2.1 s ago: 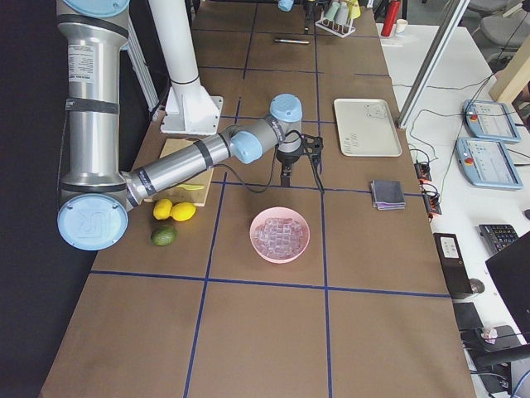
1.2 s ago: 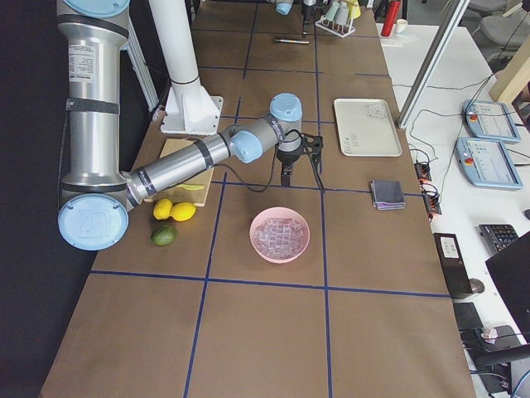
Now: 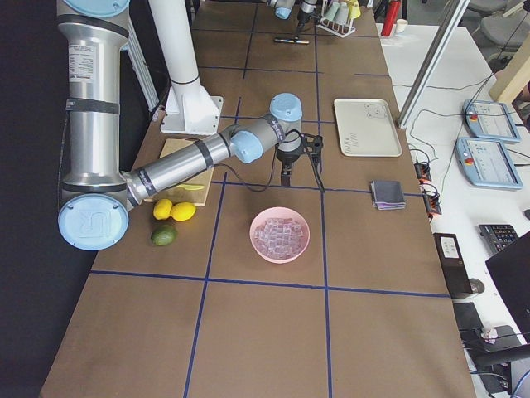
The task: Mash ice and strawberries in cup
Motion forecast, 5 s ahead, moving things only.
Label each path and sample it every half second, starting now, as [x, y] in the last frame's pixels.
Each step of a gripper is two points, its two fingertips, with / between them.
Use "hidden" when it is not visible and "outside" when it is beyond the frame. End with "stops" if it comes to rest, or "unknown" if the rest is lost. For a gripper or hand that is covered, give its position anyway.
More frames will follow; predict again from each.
steel muddler with black tip: [291, 41] [291, 41] [291, 41] [291, 41] [294, 40] [298, 39] [300, 41] [293, 56] [285, 73] [284, 79] [287, 80]
robot's left gripper: [295, 38]/[293, 44] [296, 38]/[294, 44] [297, 38]/[295, 44] [298, 39]/[296, 45] [297, 42]/[297, 44] [301, 42]/[300, 44] [308, 41]/[306, 42] [298, 63]/[295, 64] [292, 69]/[288, 71] [286, 71]/[281, 73] [289, 74]/[284, 77]

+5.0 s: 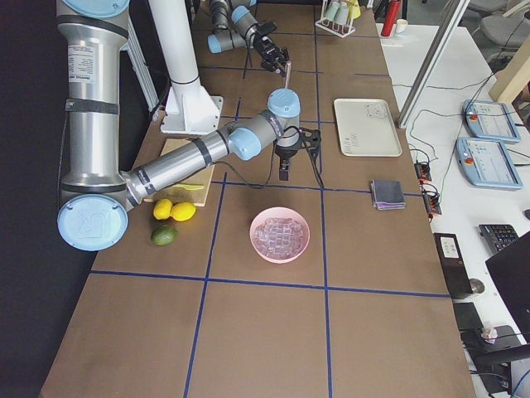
steel muddler with black tip: [287, 80] [283, 90] [280, 97] [280, 96] [282, 89] [289, 78] [298, 63] [307, 48] [295, 40] [283, 32] [279, 30]
robot's left gripper: [289, 74]/[284, 77] [285, 84]/[281, 87] [282, 89]/[277, 92] [282, 90]/[277, 93] [283, 86]/[277, 89] [294, 65]/[289, 68] [308, 58]/[304, 62] [313, 44]/[311, 47] [299, 26]/[298, 29] [284, 28]/[284, 32] [289, 30]/[288, 33]
robot's right gripper: [288, 157]/[285, 179] [288, 157]/[285, 179] [288, 158]/[285, 180] [289, 158]/[286, 180] [289, 159]/[286, 181] [293, 165]/[290, 187] [294, 187]/[293, 210] [287, 197]/[287, 221] [286, 197]/[285, 222] stops

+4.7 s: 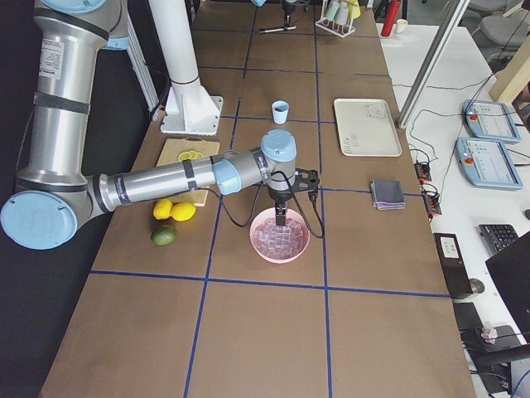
steel muddler with black tip: [277, 29] [281, 31] [285, 33] [289, 35] stops
robot's left gripper: [285, 29]/[285, 33] [291, 31]/[291, 35] [295, 35]/[294, 39] [294, 36]/[294, 40] [294, 36]/[294, 40] [293, 36]/[293, 40] [293, 36]/[293, 40] [293, 35]/[293, 41] [298, 28]/[297, 39] [303, 8]/[302, 15] outside
robot's right gripper: [283, 198]/[282, 222] [283, 197]/[282, 222] [283, 197]/[282, 221] [283, 197]/[282, 221] [283, 197]/[282, 221] [283, 197]/[281, 221] [282, 195]/[281, 220] [282, 195]/[281, 220] [282, 196]/[281, 220] [278, 209]/[278, 235] [268, 228]/[270, 256]

